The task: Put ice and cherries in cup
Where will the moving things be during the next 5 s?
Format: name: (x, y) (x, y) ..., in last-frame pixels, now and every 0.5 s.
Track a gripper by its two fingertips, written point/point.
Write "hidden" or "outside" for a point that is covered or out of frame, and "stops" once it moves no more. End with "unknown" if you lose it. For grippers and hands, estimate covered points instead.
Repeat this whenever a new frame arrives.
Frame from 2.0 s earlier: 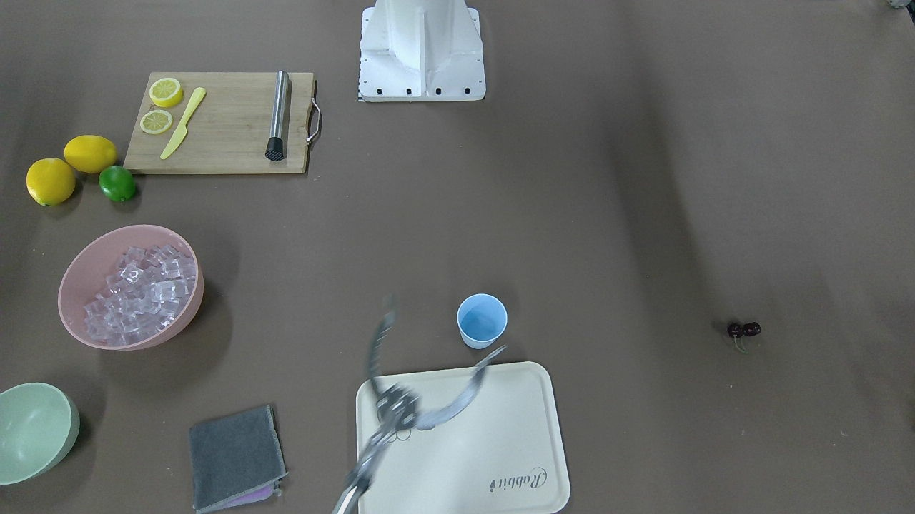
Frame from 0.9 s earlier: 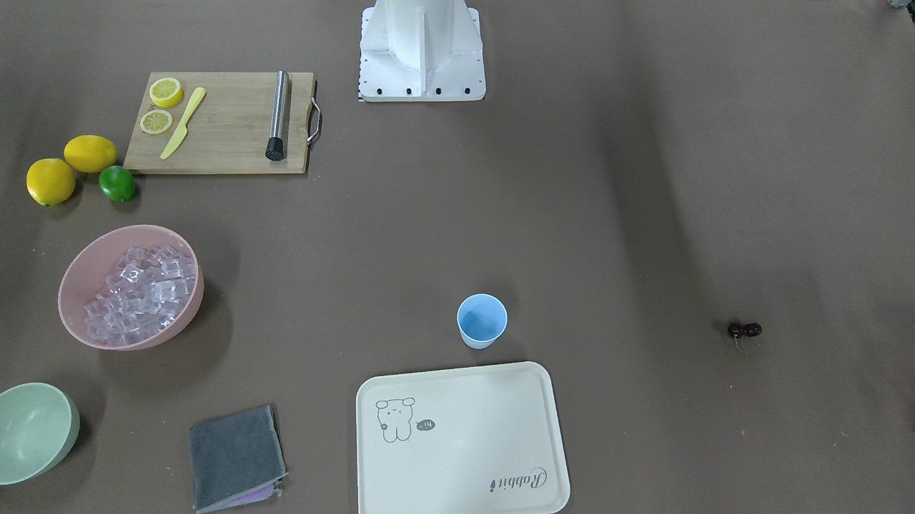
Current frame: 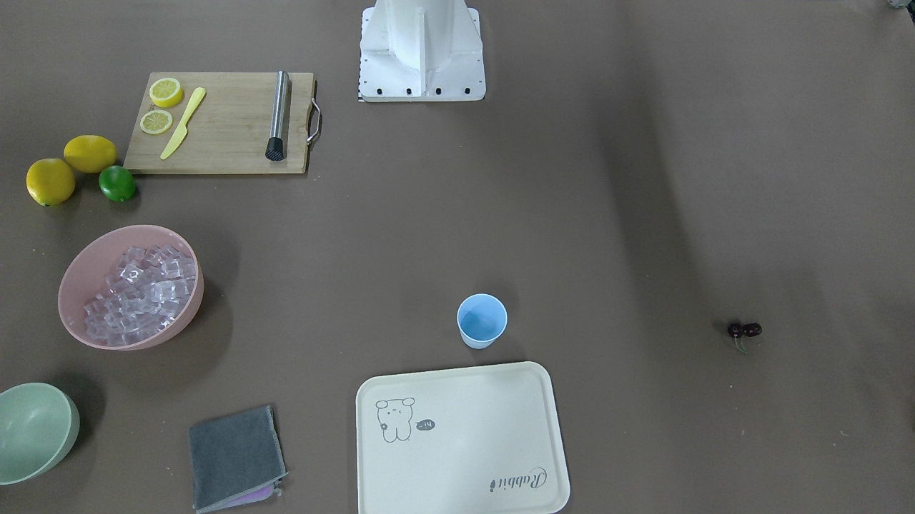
clear ice cube: (160, 290) (160, 290) (160, 290) (158, 289) (156, 289) (168, 287) (201, 283) (235, 280) (307, 285) (396, 295) (485, 304)
robot's right gripper: outside (92, 243)/(23, 263) (157, 256)/(92, 273) (165, 274)/(103, 290) (176, 284)/(121, 300) (174, 287)/(137, 298) (170, 287)/(153, 293) (210, 273)/(193, 277) (385, 292)/(368, 292) (467, 312)/(450, 310) (494, 305)/(477, 303)

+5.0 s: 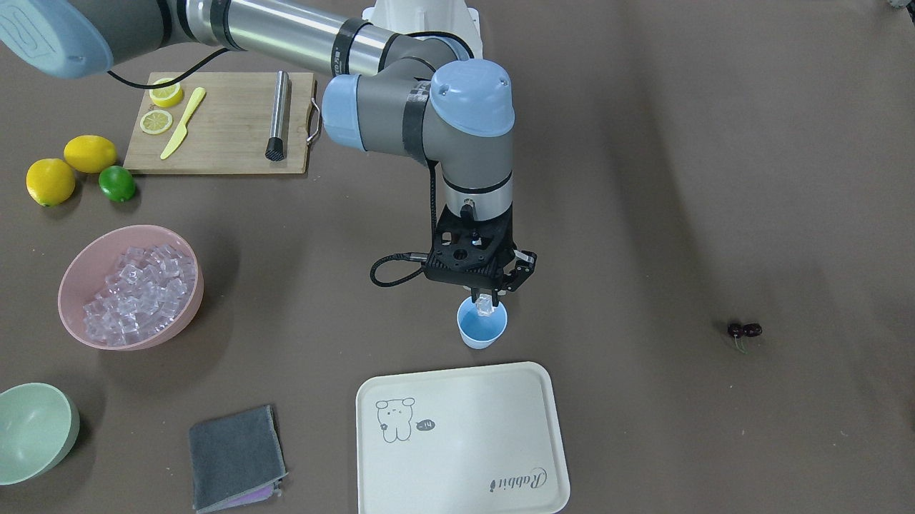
clear ice cube: (485, 304) (471, 320) stops
clear ice cube: (133, 273) (133, 273) (133, 273) (133, 273) (134, 273) (135, 273) (196, 275) (299, 278) (401, 281) (431, 287) (453, 293)
robot's right gripper: (494, 305)/(477, 303) (497, 307)/(460, 302) (426, 292)/(369, 291) (259, 274)/(205, 281) (169, 260)/(117, 273) (163, 266)/(119, 280) (157, 274)/(142, 279) (215, 275)/(200, 279) (400, 282)/(385, 281) (467, 294)/(453, 291) (483, 296)/(469, 293)

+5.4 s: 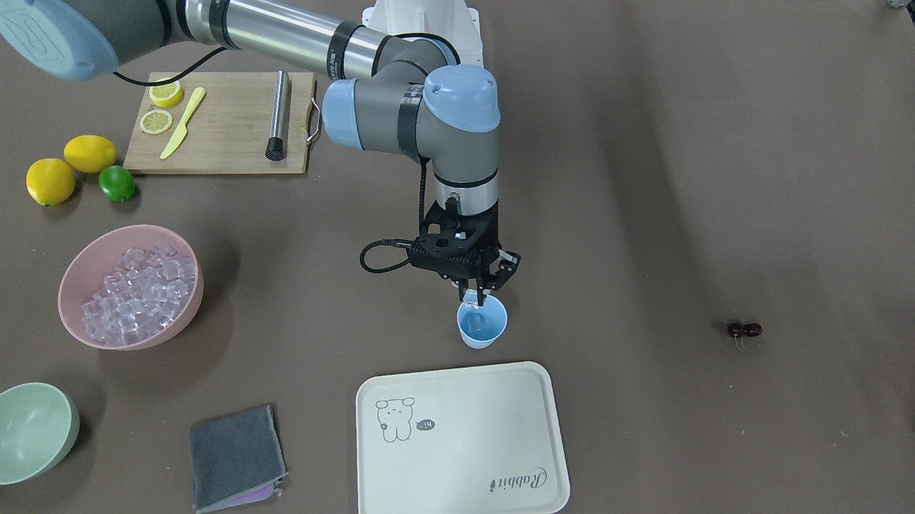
clear ice cube: (470, 298) (475, 310) (480, 321) (483, 328) stops
robot's right gripper: (480, 305)/(466, 301) (483, 308)/(469, 304) (489, 308)/(466, 301) (495, 299)/(448, 291) (377, 298)/(330, 300) (199, 310)/(150, 320) (138, 307)/(87, 318) (133, 311)/(87, 319) (154, 310)/(111, 319) (146, 317)/(130, 322) (133, 315)/(116, 319)

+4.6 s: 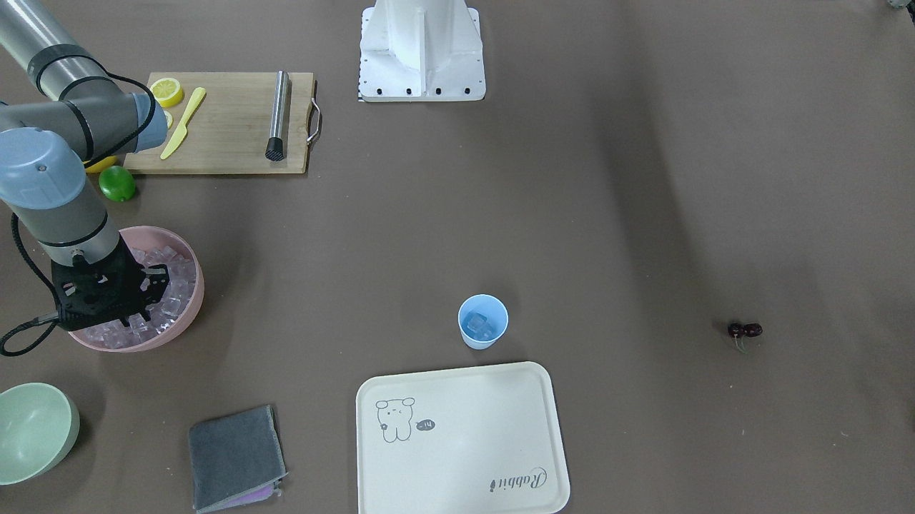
clear ice cube: (134, 318) (121, 310) (284, 294) (458, 278) (473, 303) (486, 326) stops
robot's left gripper: outside outside outside outside outside outside outside outside outside/(895, 240) (884, 305)/(827, 302) (814, 317)/(759, 314)
robot's right gripper: (144, 318)/(128, 322) (136, 310)/(119, 315) (283, 285)/(267, 286) (469, 275)/(453, 273) (503, 289)/(487, 287) (505, 292)/(479, 288) (460, 278)/(403, 276) (260, 252)/(199, 258) (61, 237)/outside outside outside

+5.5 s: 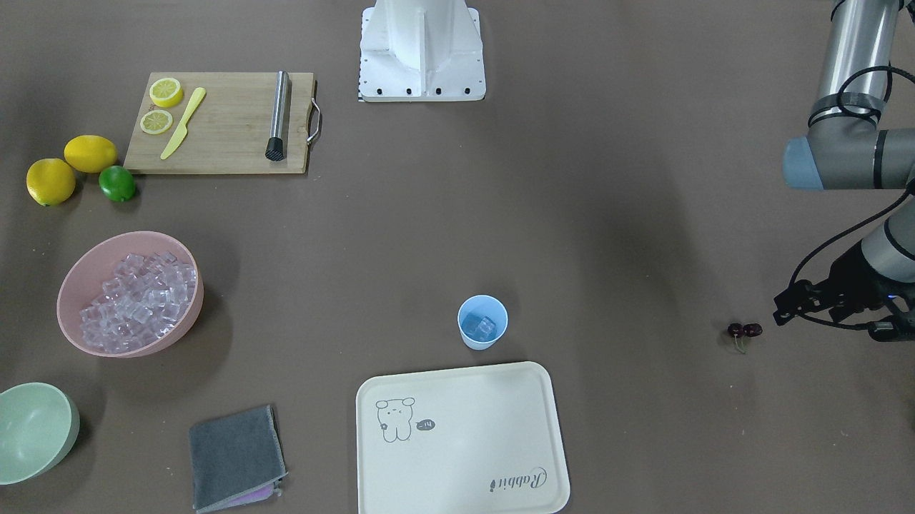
pair of dark cherries: (743, 331) (743, 331) (743, 331) (743, 331) (743, 331) (743, 331) hidden hidden hidden hidden (483, 320)
robot's left gripper: (830, 320)/(777, 321) (801, 320)/(749, 318) (783, 335)/(731, 332) (777, 345)/(724, 342) (767, 339)/(718, 336) (752, 339)/(729, 337) (750, 344)/(730, 343) (647, 327)/(627, 327) (515, 301)/(496, 304) (491, 297)/(472, 301) (511, 291)/(463, 300)

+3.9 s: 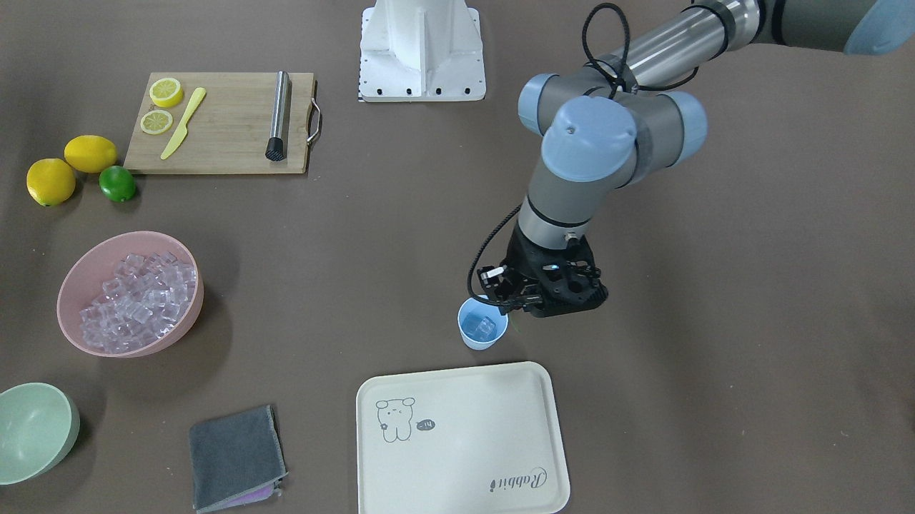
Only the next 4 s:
robot's left gripper: (528, 303)/(509, 305) (491, 297)/(472, 300) (506, 294)/(467, 301) (569, 278)/(516, 287) (794, 244)/(741, 246) outside outside outside outside

